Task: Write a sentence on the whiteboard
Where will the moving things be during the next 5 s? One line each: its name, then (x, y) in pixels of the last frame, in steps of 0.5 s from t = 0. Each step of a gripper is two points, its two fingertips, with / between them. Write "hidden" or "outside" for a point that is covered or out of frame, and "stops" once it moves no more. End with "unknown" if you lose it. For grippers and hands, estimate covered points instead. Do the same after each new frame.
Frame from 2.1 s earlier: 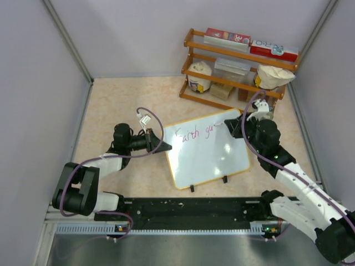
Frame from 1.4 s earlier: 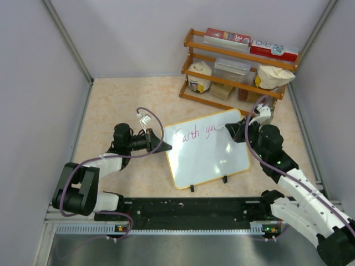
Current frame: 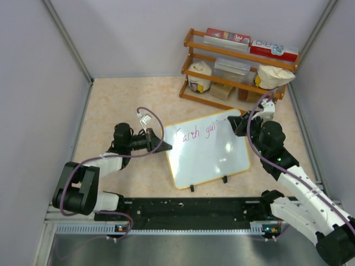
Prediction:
robot's right gripper: (230, 116)/(231, 116) (232, 119)/(232, 119) (229, 120)/(230, 120) (229, 123)/(230, 123) (230, 123)/(231, 123) (232, 117)/(233, 118) (230, 113)/(231, 113) (230, 115)/(231, 115) (230, 119)/(231, 119) (231, 122)/(231, 122) (231, 123)/(232, 123)

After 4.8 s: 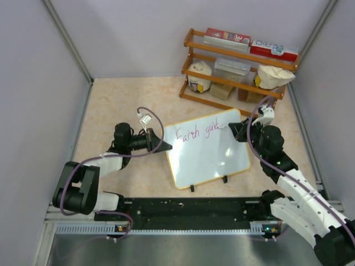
white marker pen: (227, 126) (228, 125) (229, 122) (229, 122) (229, 121) (229, 119) (228, 121) (228, 123) (229, 125) (231, 122) (233, 120)
robot's right gripper: (231, 123)/(232, 123) (232, 122)/(233, 122) (233, 119)/(234, 119) (233, 120)/(233, 120) (235, 119)/(236, 119) (234, 117)/(235, 117) (232, 117)/(233, 117) (232, 122)/(232, 122) (234, 123)/(234, 123) (236, 120)/(237, 121) (238, 116)/(239, 116)

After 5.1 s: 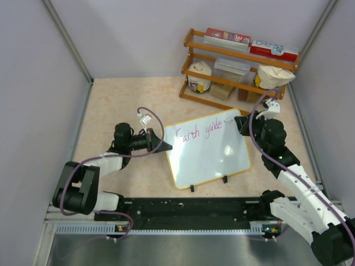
white marker pen: (232, 120) (232, 119) (230, 121) (232, 122) (233, 124) (231, 124) (233, 123) (231, 126) (228, 132) (214, 142) (199, 149)
robot's right gripper: (237, 117)/(238, 117) (236, 117)/(237, 117) (235, 118)/(236, 118) (236, 119)/(237, 119) (238, 121)/(238, 121) (235, 121)/(236, 122) (237, 120)/(238, 120) (236, 123)/(237, 123) (233, 129)/(233, 129) (218, 138)/(218, 138) (201, 145)/(202, 145)

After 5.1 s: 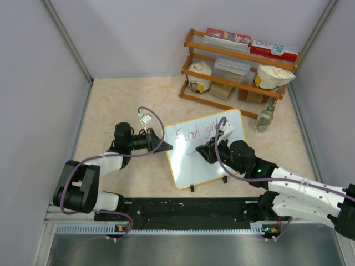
white marker pen: (195, 151) (188, 149) (187, 149) (188, 150) (190, 151) (192, 151) (191, 150) (191, 149) (191, 148) (191, 149) (190, 152)
robot's right gripper: (197, 147)/(198, 147) (190, 145)/(190, 144) (188, 145)/(189, 145) (190, 145)/(190, 145) (192, 148)/(193, 147) (194, 147)/(195, 147) (193, 146)/(193, 146) (193, 143)/(194, 143) (193, 144)/(194, 143) (193, 146)/(194, 146) (193, 149)/(193, 149)

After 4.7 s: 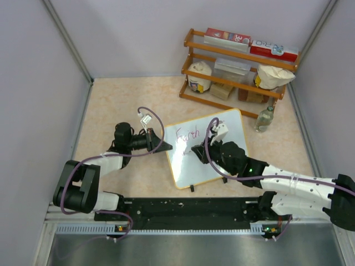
white marker pen: (191, 151) (190, 153) (189, 154) (191, 152) (193, 149) (194, 149) (194, 150) (195, 148) stops
robot's right gripper: (193, 147)/(194, 147) (192, 150)/(193, 150) (191, 152)/(191, 151) (197, 143)/(198, 143) (196, 144)/(197, 143) (195, 145)/(196, 145) (196, 146)/(197, 146) (198, 144)/(199, 144) (197, 143)/(198, 143) (200, 141)/(201, 140) (199, 143)/(200, 143)

